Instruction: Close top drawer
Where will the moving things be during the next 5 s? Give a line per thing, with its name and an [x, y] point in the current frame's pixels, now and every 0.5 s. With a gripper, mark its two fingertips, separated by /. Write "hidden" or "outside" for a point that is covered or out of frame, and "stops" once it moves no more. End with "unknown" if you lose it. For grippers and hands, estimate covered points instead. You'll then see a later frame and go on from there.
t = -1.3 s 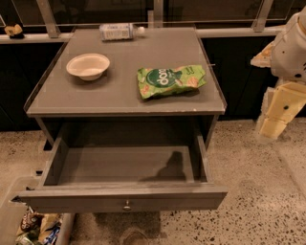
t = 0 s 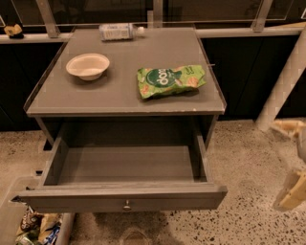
gray wooden drawer: [126, 168] [126, 168] [126, 168] [126, 168] [126, 168] [126, 168] [126, 168] [126, 168] [126, 168] [126, 163] [127, 155]
robot gripper: [271, 124]/[277, 208] [260, 139]/[272, 218] [249, 155]/[266, 228] [240, 170]/[263, 240] [236, 173]/[263, 243] [233, 177]/[260, 242] [228, 197]/[256, 243] [217, 200]/[245, 243] [205, 201]/[236, 243] [203, 189]/[233, 243] [207, 171]/[232, 224]

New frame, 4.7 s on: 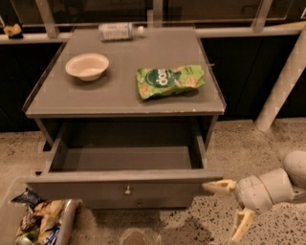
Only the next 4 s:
gray wooden drawer: [126, 161] [128, 151] [128, 146] [129, 143] [129, 142] stops
robot gripper: [202, 186]/[232, 243] [210, 164]/[232, 214] [215, 153]/[231, 201] [219, 149]/[230, 196] [227, 155]/[234, 204] [196, 156]/[221, 208] [172, 151]/[207, 202] [170, 142]/[198, 188] [167, 141]/[194, 184]

